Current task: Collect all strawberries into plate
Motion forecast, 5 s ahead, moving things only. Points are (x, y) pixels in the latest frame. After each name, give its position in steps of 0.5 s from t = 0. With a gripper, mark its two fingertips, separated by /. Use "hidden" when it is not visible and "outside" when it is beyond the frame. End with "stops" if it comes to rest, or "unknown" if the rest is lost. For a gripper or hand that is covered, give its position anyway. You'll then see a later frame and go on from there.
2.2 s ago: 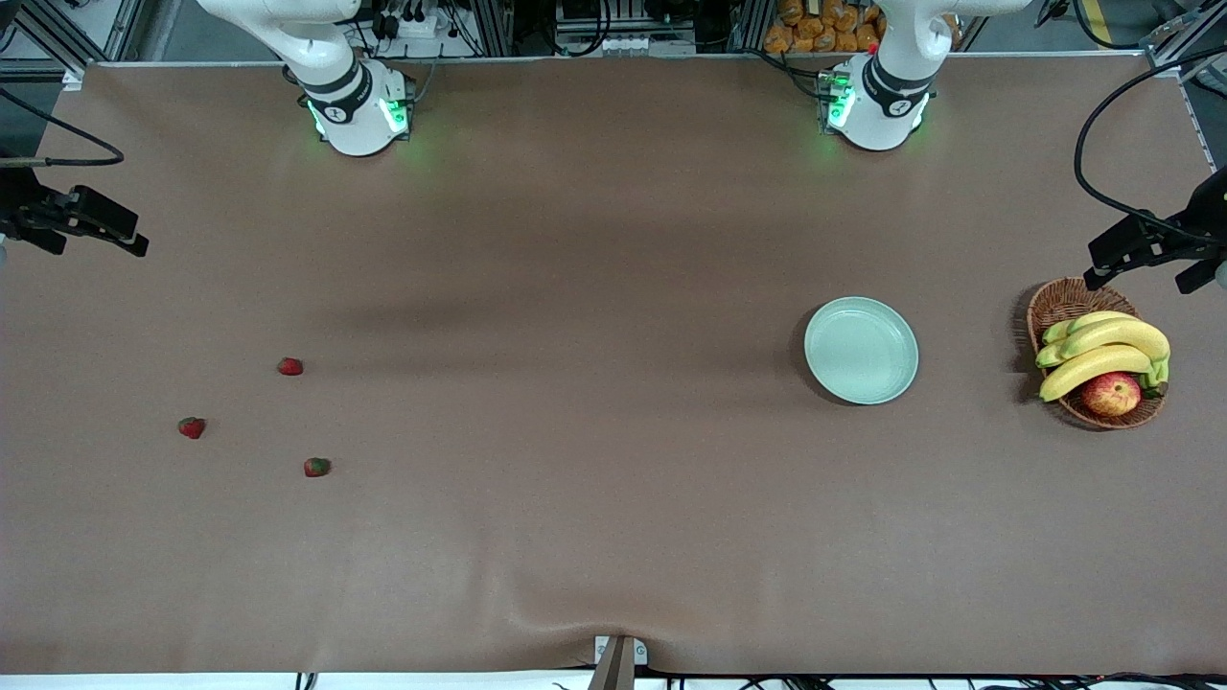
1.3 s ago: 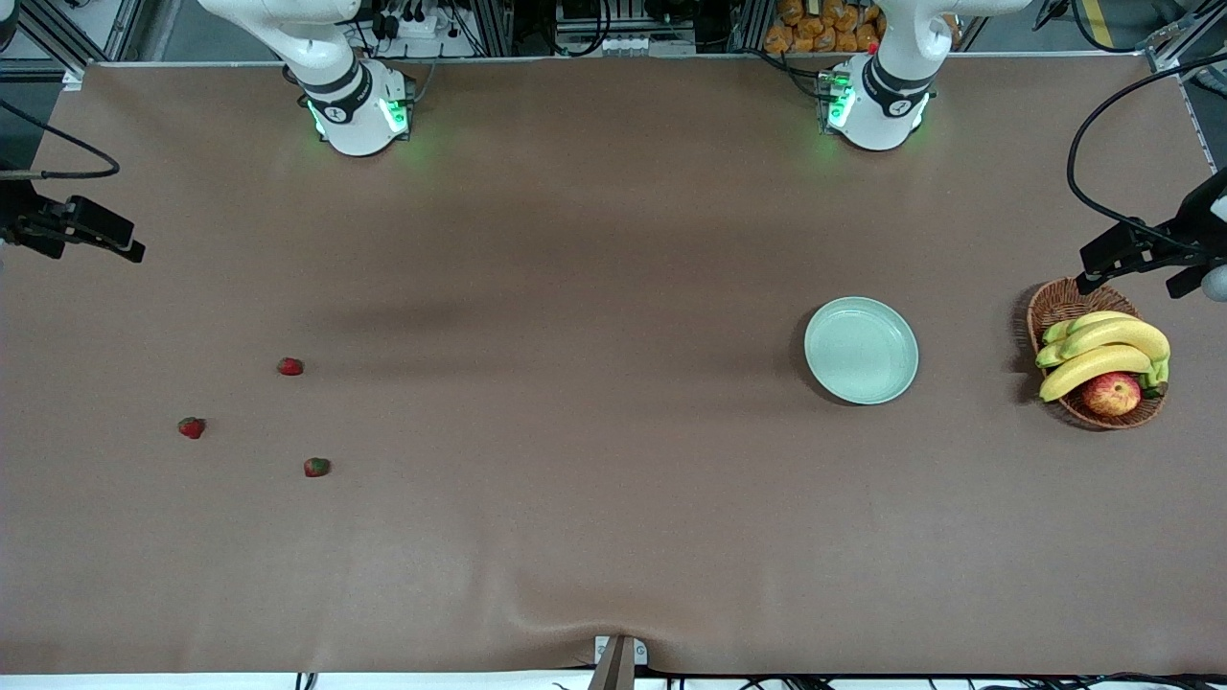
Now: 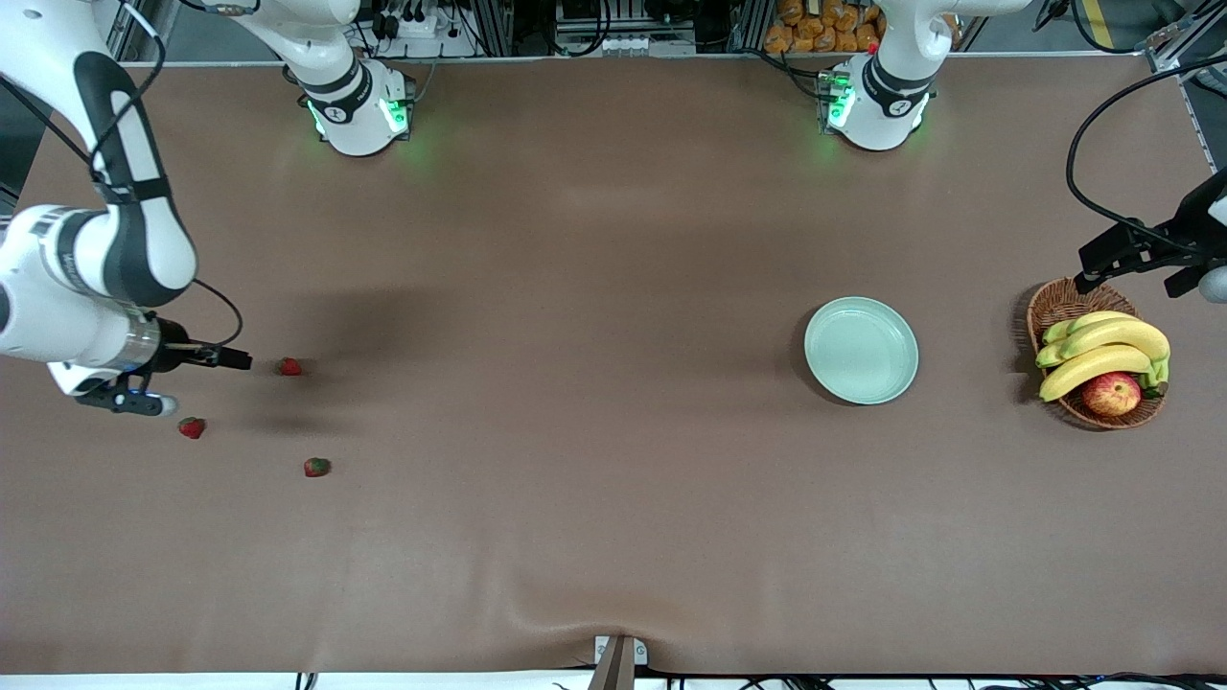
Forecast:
robot's left gripper: (1082, 288)/(1165, 290) (1082, 288)/(1165, 289) (1081, 288)/(1164, 289) (1081, 288)/(1164, 289) (1079, 289)/(1162, 291) (1079, 289)/(1162, 291) (1078, 290)/(1160, 291) (1074, 292)/(1156, 293) (1071, 288)/(1152, 290) (1071, 288)/(1152, 290) (1059, 291)/(1138, 294)
robot's right gripper: (196, 354)/(246, 362) (236, 364)/(282, 371) (260, 368)/(305, 374) (264, 366)/(307, 371) (279, 368)/(296, 370) (279, 369)/(296, 371) (351, 398)/(370, 400) (463, 414)/(481, 420) (538, 408)/(555, 415) (602, 383)/(618, 391) (605, 386)/(626, 396)

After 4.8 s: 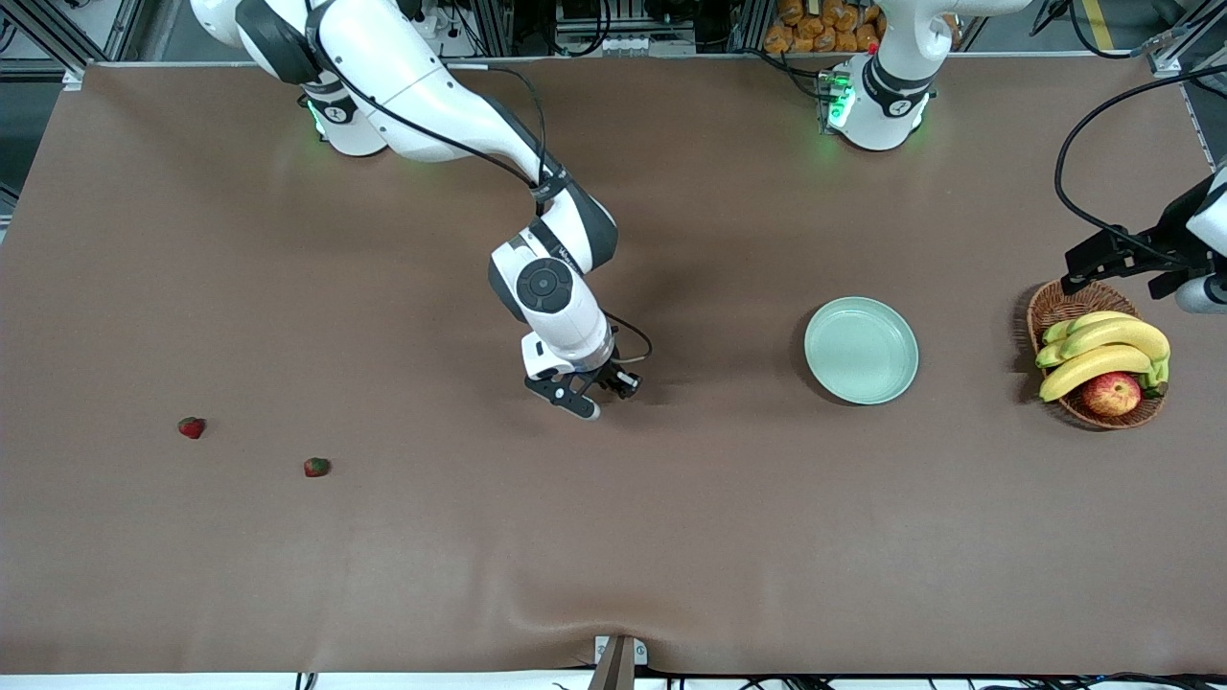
robot's left gripper: (1068, 289)/(1149, 291) (1057, 292)/(1135, 294) (1029, 296)/(1102, 302) (949, 307)/(1020, 311) (886, 333)/(955, 336) (822, 361)/(889, 363) (763, 386)/(825, 388) (690, 391)/(748, 391) (649, 405)/(705, 404) (619, 411)/(672, 411) (599, 403)/(650, 406)
robot's right gripper: (607, 384)/(623, 392) (597, 385)/(635, 403) (500, 409)/(546, 434) (341, 448)/(383, 481) (259, 450)/(302, 476) (277, 449)/(319, 472) (287, 449)/(326, 474) (295, 451)/(329, 472) (310, 462)/(323, 471) (307, 465)/(320, 474) (320, 461)/(334, 469)

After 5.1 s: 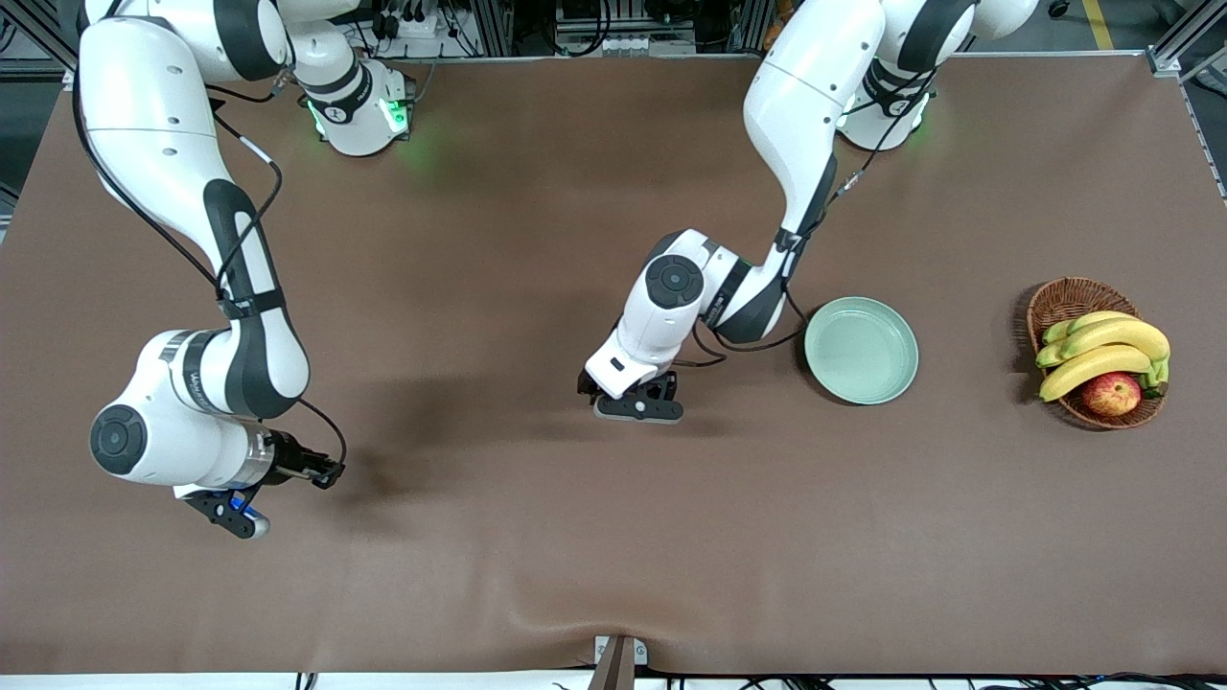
robot's left gripper: (593, 400)/(643, 404) (589, 395)/(636, 400) (593, 404)/(632, 408) (592, 407)/(624, 410) (590, 403)/(617, 406) (597, 405)/(614, 407) (643, 416)/(661, 417) (724, 396)/(743, 397) (795, 366)/(814, 366) (853, 365)/(871, 365) (827, 364)/(865, 367)
robot's right gripper: (325, 461)/(339, 469) (335, 461)/(350, 468) (335, 461)/(351, 468) (336, 461)/(351, 468) (336, 461)/(351, 468) (337, 461)/(352, 468) (340, 460)/(355, 467) (409, 453)/(423, 462) (523, 450)/(538, 458) (594, 441)/(609, 448) (604, 440)/(618, 446)

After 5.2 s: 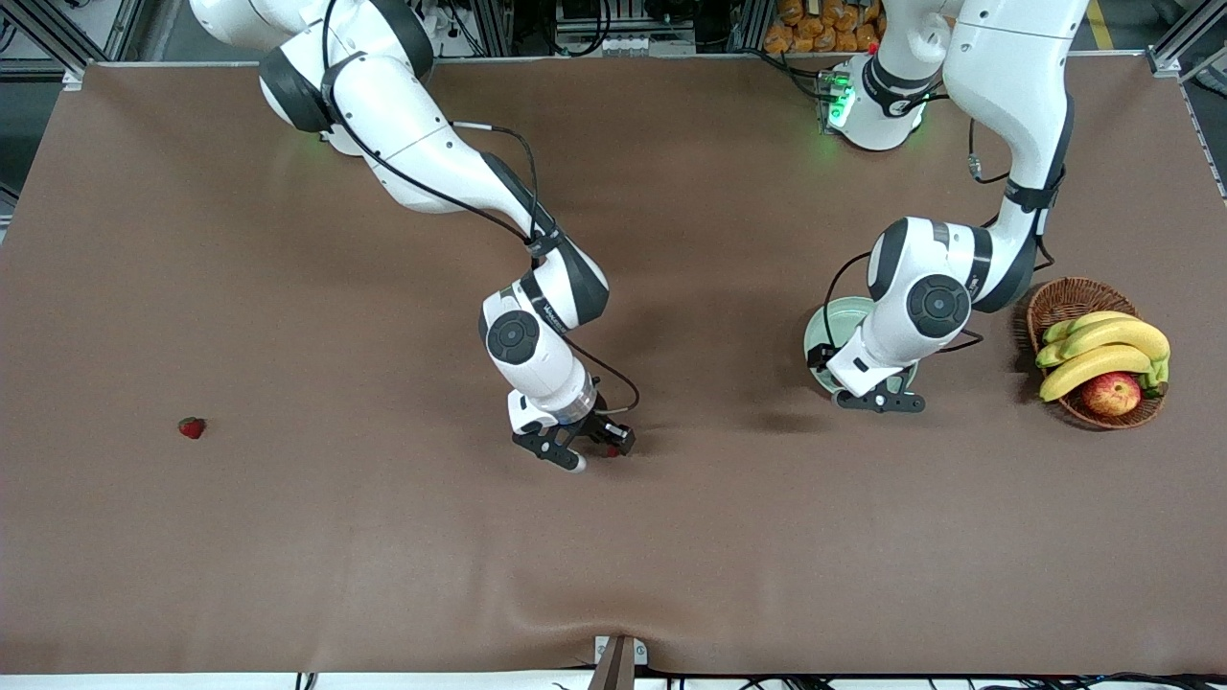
red strawberry with green top: (613, 448) (618, 450) (622, 451) (625, 452) (625, 452) (625, 452) (625, 452) (625, 452) (624, 457) (625, 466) (663, 449)
red strawberry: (192, 427) hidden hidden hidden (192, 427) (192, 427) (192, 427) (192, 427) (190, 430) (189, 436) (269, 449)
robot's left gripper: (821, 367)/(872, 370) (820, 383)/(875, 387) (795, 403)/(854, 411) (712, 413)/(768, 419) (659, 431)/(714, 438) (619, 434)/(670, 444) (609, 440)/(651, 449) (610, 441)/(637, 447) (614, 444)/(635, 449) (619, 455)/(632, 458) (676, 431)/(679, 431)
robot's right gripper: (600, 439)/(624, 449) (550, 461)/(593, 481) (395, 476)/(442, 499) (250, 459)/(299, 480) (148, 438)/(199, 448) (146, 426)/(197, 420) (148, 429)/(200, 420) (155, 430)/(206, 421) (176, 430)/(199, 425) (178, 438)/(195, 435) (260, 453)/(278, 451)

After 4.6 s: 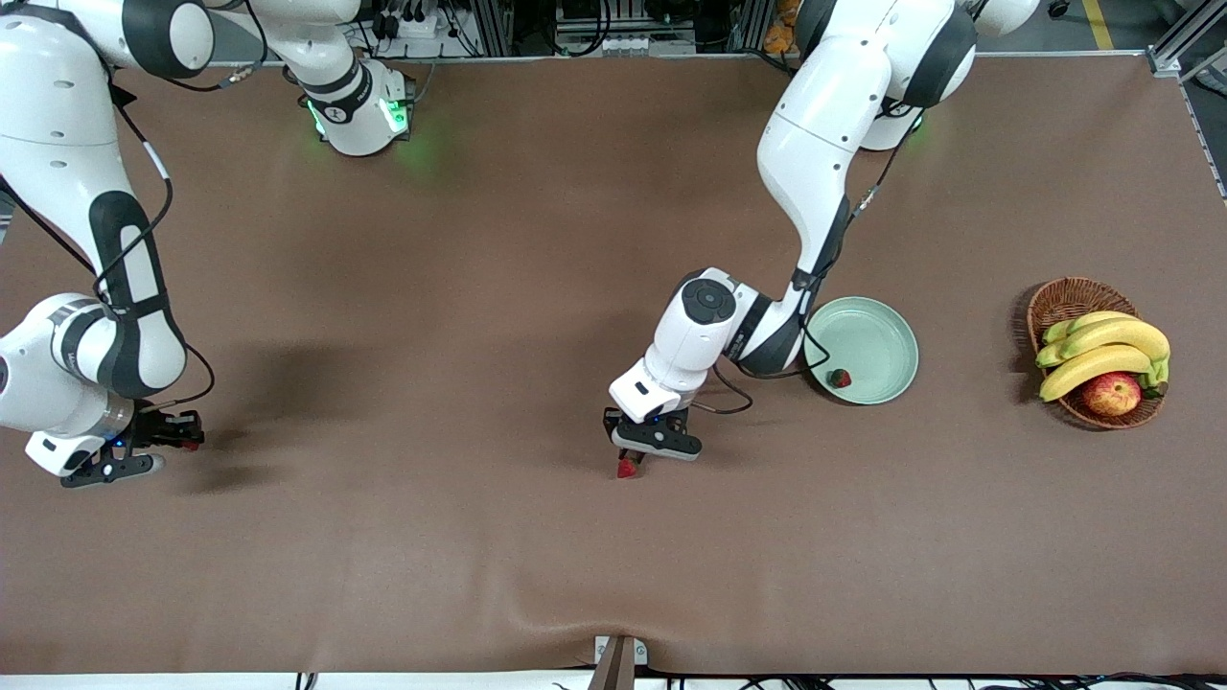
red strawberry with green top: (627, 468) (668, 448) (697, 439) (703, 434) (704, 433) hidden hidden hidden hidden hidden hidden
red strawberry: (190, 439) (291, 450) (436, 451) (529, 446) (573, 429) hidden hidden hidden (585, 393) stops
robot's left gripper: (622, 455)/(635, 458) (691, 426)/(692, 426) (808, 395)/(809, 395) (779, 397)/(801, 401) (680, 427)/(729, 434) (674, 437)/(712, 442) (682, 441)/(699, 444) (763, 438)/(782, 442) (823, 381)/(841, 385) (831, 379)/(880, 390) (753, 397)/(807, 409)
robot's right gripper: (180, 440)/(198, 437) (282, 455)/(300, 453) (431, 447)/(448, 450) (526, 448)/(542, 453) (559, 427)/(576, 432) (490, 426)/(507, 432) (489, 419)/(505, 425) (539, 395)/(555, 402) (571, 386)/(587, 393) (530, 397)/(575, 416) (409, 416)/(461, 436)

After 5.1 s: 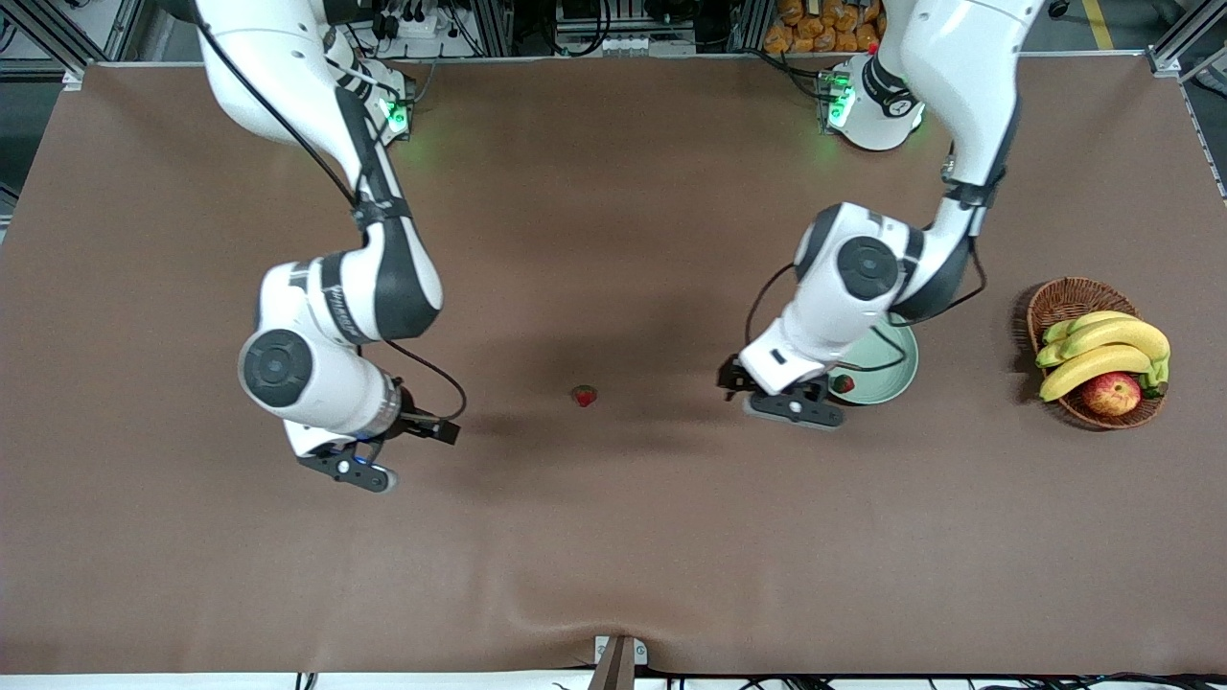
red strawberry: (583, 395) (585, 395) (585, 395) (585, 395) (584, 395) (581, 396) (581, 399) hidden hidden hidden (832, 320)
robot's left gripper: (735, 397)/(790, 409) (616, 378)/(669, 389) (585, 393)/(634, 406) (564, 385)/(610, 401) (562, 392)/(599, 405) (565, 395)/(588, 403) (575, 404)/(591, 409) (644, 410)/(661, 414) (751, 371)/(769, 375) (871, 363)/(889, 367) (850, 365)/(899, 376)
robot's right gripper: (397, 416)/(450, 434) (266, 395)/(322, 406) (177, 336)/(244, 330) (108, 267)/(183, 256) (109, 251)/(184, 247) (104, 243)/(180, 240) (90, 233)/(168, 232) stops

